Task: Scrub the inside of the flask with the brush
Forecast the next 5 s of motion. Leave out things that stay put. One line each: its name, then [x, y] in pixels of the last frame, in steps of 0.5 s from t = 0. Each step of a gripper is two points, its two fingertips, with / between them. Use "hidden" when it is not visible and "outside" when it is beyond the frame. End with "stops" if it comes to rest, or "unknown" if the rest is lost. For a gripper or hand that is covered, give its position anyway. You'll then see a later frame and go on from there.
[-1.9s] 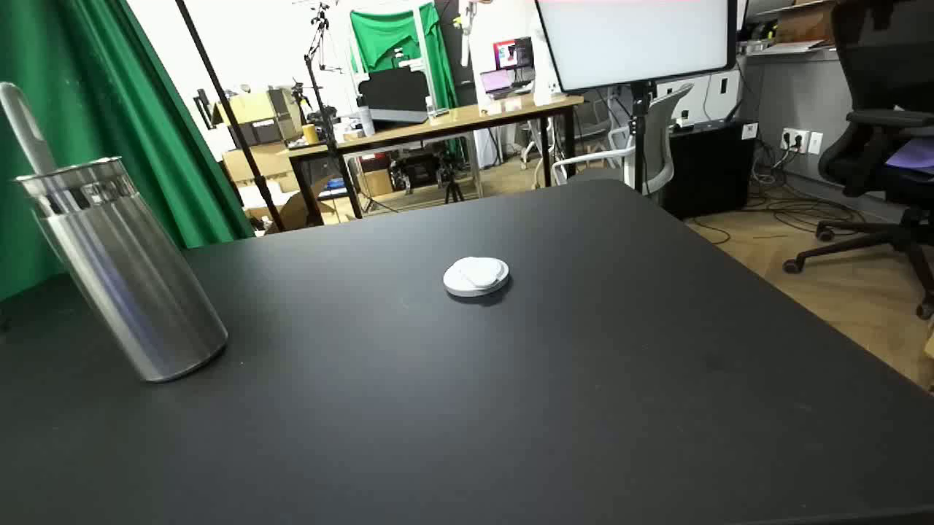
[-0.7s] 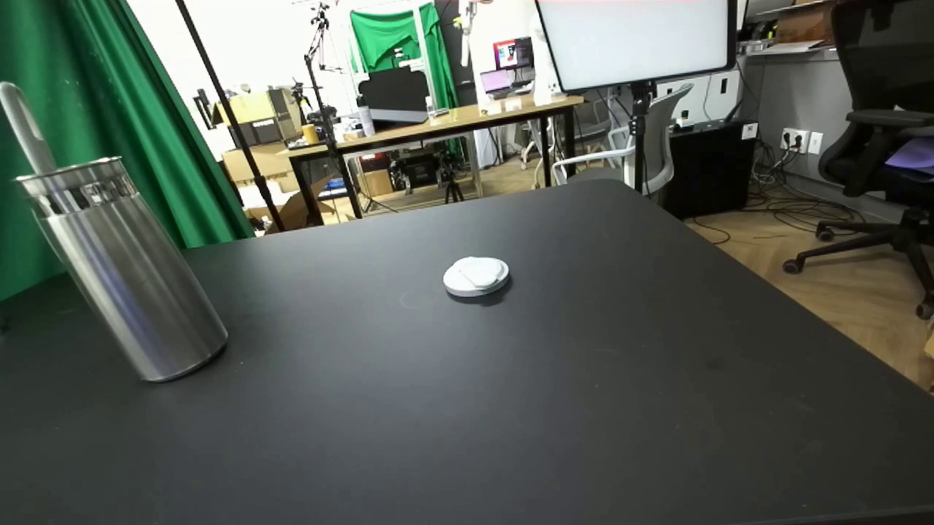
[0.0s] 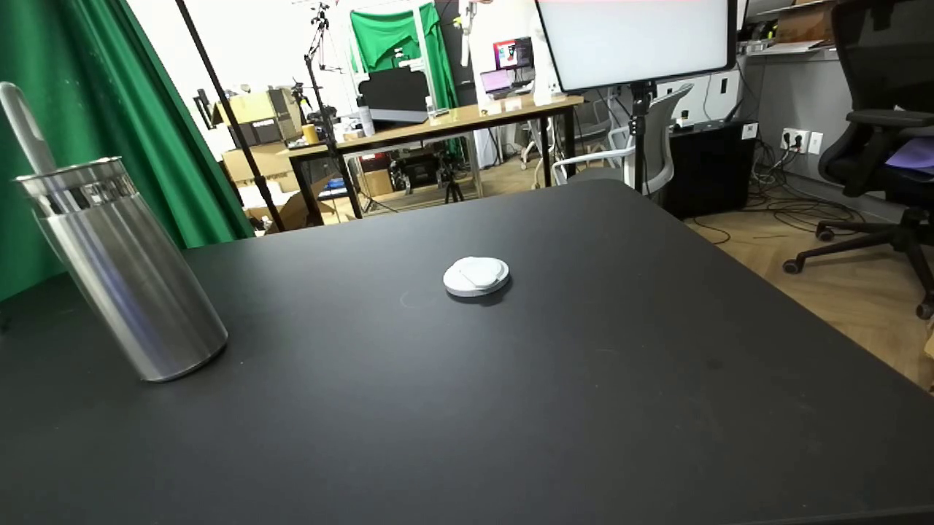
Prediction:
stainless steel flask with grey handle: [128, 271] [128, 271] [128, 271] [128, 271] [128, 271] [128, 271] [127, 272] [126, 273] [147, 268] [165, 265] [172, 265]
white and grey bottle brush: [91, 227] [91, 227] [91, 227] [91, 227] [91, 227] [91, 227] [88, 220] [85, 210] [83, 181] [89, 169] [105, 182]
black two-finger robot gripper: outside outside [16, 22]/[0, 38] [45, 69]/[0, 84] [59, 100]/[0, 114] [52, 127]/[8, 134] [48, 126]/[14, 130] [46, 117]/[19, 120] [23, 97]/[8, 101] [22, 88]/[8, 92] [50, 95]/[26, 99]

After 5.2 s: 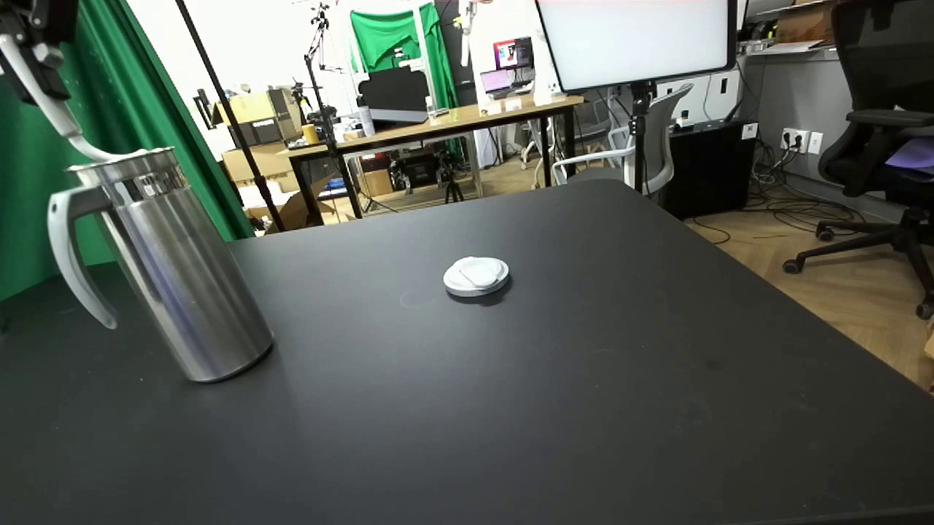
stainless steel flask with grey handle: [175, 265] [180, 264] [182, 263] [185, 262] [204, 258] [224, 254] [244, 250] [268, 245] [291, 240] [312, 232] [330, 221]
white and grey bottle brush: [111, 187] [125, 212] [120, 190] [107, 147] [132, 138] [158, 129] [187, 128] [224, 151] [261, 173] [277, 168] [270, 132]
black two-finger robot gripper: [61, 98]/[34, 102] [85, 127]/[58, 133] [62, 106]/[38, 111] [20, 62]/[2, 66] [53, 49]/[31, 54] [85, 37]/[60, 42] [123, 35]/[96, 41] [176, 61]/[150, 67] [228, 88]/[205, 93] [242, 80]/[220, 83] [214, 32]/[191, 34]

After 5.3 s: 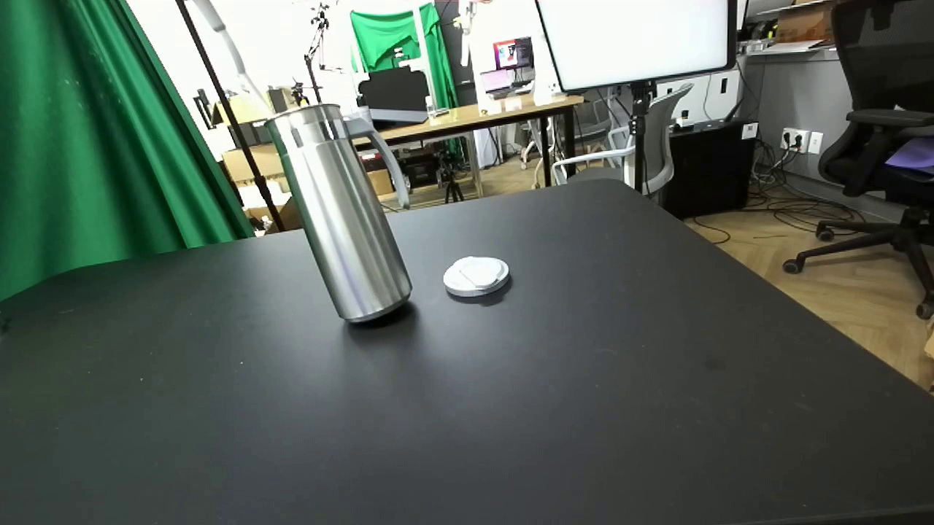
white and grey bottle brush: [266, 108] [268, 102] [278, 140] [282, 155] [267, 111] [258, 62] [279, 93] [311, 127] [316, 133] [289, 94] [283, 70]
black two-finger robot gripper: [196, 0]/[172, 1] [204, 2]/[181, 2] [221, 32]/[199, 39] [235, 58]/[212, 67] [213, 6]/[190, 15] [193, 0]/[170, 0] [241, 0]/[217, 0] [291, 27]/[268, 30] [303, 28]/[280, 34] [275, 0]/[253, 3] [269, 9]/[246, 10]

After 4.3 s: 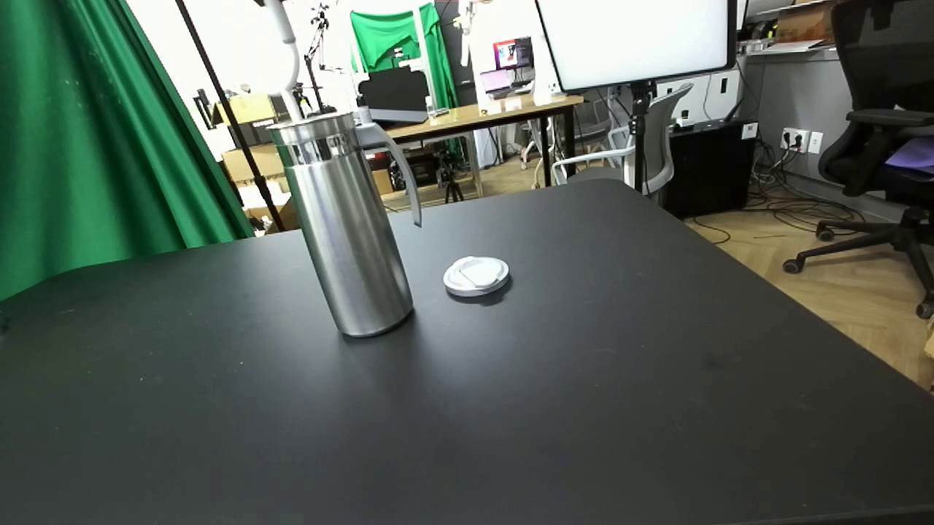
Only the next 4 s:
stainless steel flask with grey handle: [346, 225] [346, 225] [351, 226] [356, 227] [358, 227] [358, 227] [358, 227] [364, 229] [366, 229]
white and grey bottle brush: [296, 111] [274, 59] [309, 106] [345, 156] [331, 140] [299, 83] [316, 115] [350, 164] [360, 176]
black two-finger robot gripper: [283, 0]/[261, 4] [260, 0]/[237, 0] [296, 31]/[274, 34] [334, 60]/[312, 65] [324, 35]/[302, 41] [286, 2]/[264, 2] [305, 10]/[283, 16] [338, 58]/[306, 67] [347, 39]/[286, 58]

